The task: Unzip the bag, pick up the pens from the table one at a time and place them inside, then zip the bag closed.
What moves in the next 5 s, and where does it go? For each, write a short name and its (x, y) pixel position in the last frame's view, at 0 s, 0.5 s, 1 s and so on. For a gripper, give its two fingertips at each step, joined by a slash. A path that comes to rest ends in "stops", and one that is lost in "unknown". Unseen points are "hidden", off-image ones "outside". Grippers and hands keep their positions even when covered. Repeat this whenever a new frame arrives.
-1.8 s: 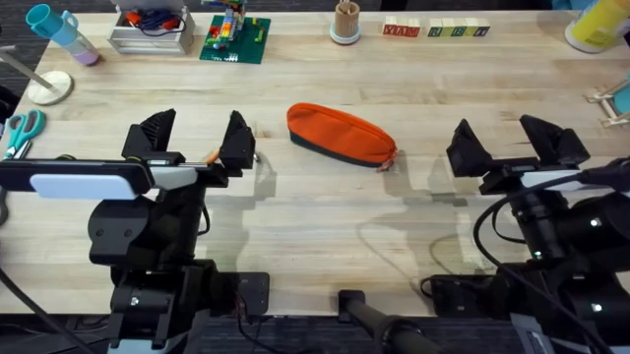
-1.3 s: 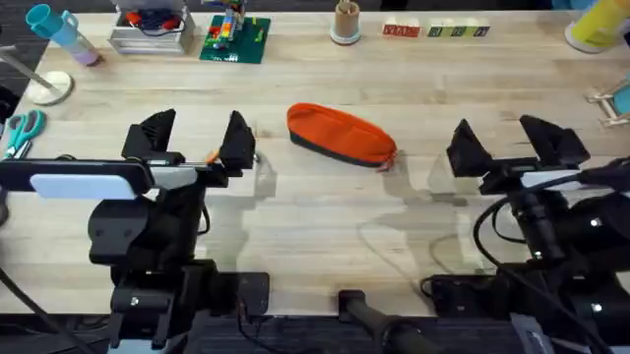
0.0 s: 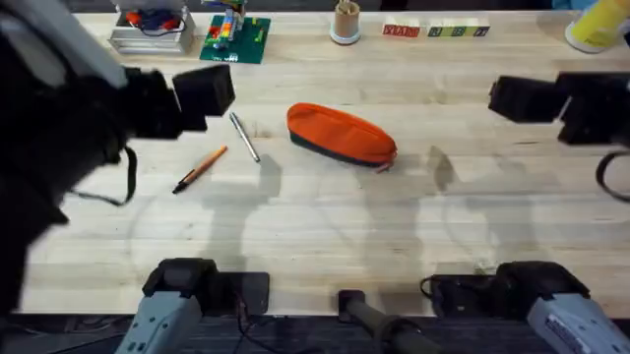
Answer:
robot's left gripper: (133, 69)/(204, 69) (159, 56)/(220, 55) (170, 59)/(227, 58) (174, 63)/(230, 62) (210, 46)/(256, 71) (216, 34)/(253, 79) (248, 29)/(271, 82) (257, 30)/(273, 76) (266, 40)/(278, 79) (286, 64)/(293, 97) (289, 78)/(295, 108)
robot's right gripper: (493, 83)/(557, 84) (471, 86)/(527, 92) (464, 86)/(517, 95) stops

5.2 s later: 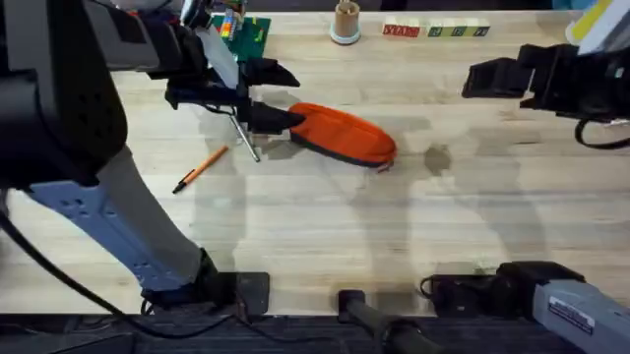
robot's left gripper: (292, 82)/(298, 111) (295, 88)/(300, 116) (296, 94)/(298, 109) (298, 102)/(298, 102) stops
robot's right gripper: (463, 89)/(516, 99) (463, 89)/(516, 99) (463, 89)/(516, 99) (463, 89)/(516, 99) (457, 115)/(507, 125) (447, 129)/(494, 142) (429, 159)/(471, 172) (419, 165)/(459, 175) (402, 180)/(447, 182) (407, 178)/(457, 180) (400, 169)/(451, 171)

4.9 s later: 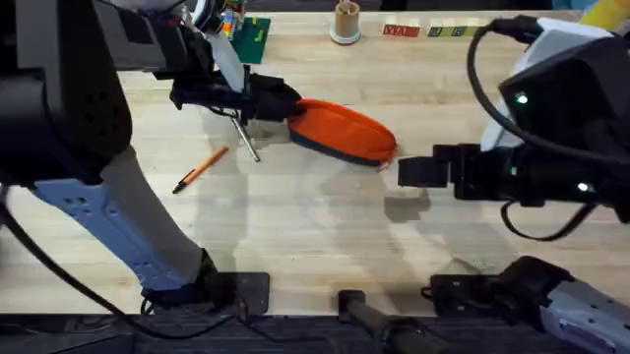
robot's right gripper: (404, 172)/(455, 174) (388, 164)/(436, 157) (375, 160)/(419, 147) (380, 161)/(420, 151) (366, 160)/(402, 153) (370, 153)/(404, 153) (374, 156)/(400, 155) (380, 160)/(389, 160) (380, 156)/(388, 156) (384, 152)/(384, 152) (387, 151)/(387, 151)

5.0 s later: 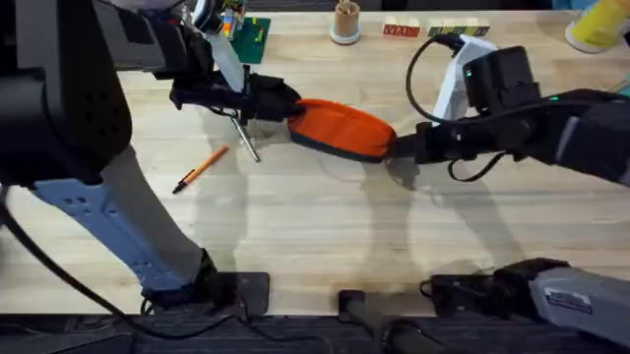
robot's right gripper: (387, 151)/(387, 151) (393, 149)/(393, 149) (399, 143)/(399, 143) (393, 129)/(393, 129) (385, 116)/(385, 116) (379, 106)/(380, 106) (347, 99)/(347, 99) (330, 93)/(330, 93) (316, 86)/(316, 86) (301, 86)/(301, 86) (299, 86)/(299, 86)

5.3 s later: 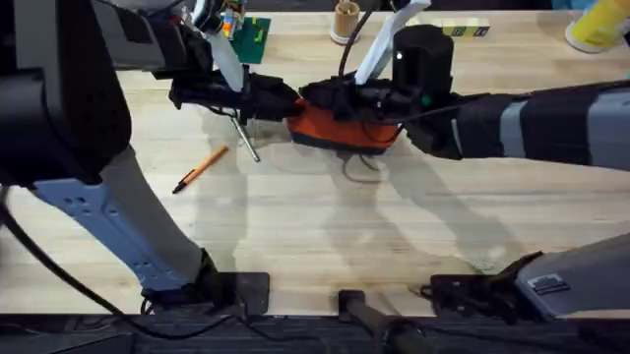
robot's left gripper: (297, 102)/(297, 102) (298, 102)/(298, 102) (298, 102)/(298, 102) (298, 102)/(298, 102) (298, 102)/(298, 102) (295, 89)/(300, 118) (291, 97)/(296, 122) (278, 84)/(283, 102) (268, 81)/(277, 94) (255, 66)/(268, 87) (237, 63)/(263, 83)
robot's right gripper: (297, 87)/(297, 87) (279, 89)/(309, 80) (277, 76)/(309, 67) (293, 79)/(328, 65) (336, 97)/(372, 79) (365, 101)/(403, 80) (395, 99)/(436, 80) (414, 102)/(428, 95) (419, 100)/(424, 97) stops

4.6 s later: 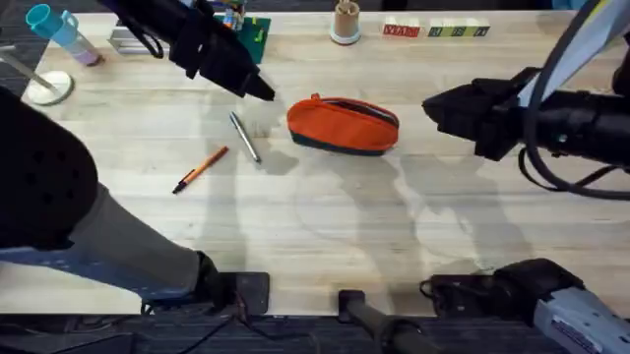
robot's left gripper: (252, 67)/(267, 87) (240, 58)/(269, 81) (258, 101)/(290, 130) (246, 122)/(284, 149) (245, 122)/(283, 149) (245, 122)/(283, 149) (245, 121)/(283, 148) (245, 112)/(283, 140) stops
robot's right gripper: (421, 99)/(421, 99) (421, 99)/(422, 99) (406, 110)/(406, 109) (387, 118)/(387, 118) (383, 110)/(383, 110) (378, 118)/(378, 118) (369, 125)/(369, 125) (357, 138)/(372, 100) (356, 136)/(373, 100) (359, 113)/(384, 74) (375, 114)/(406, 70)

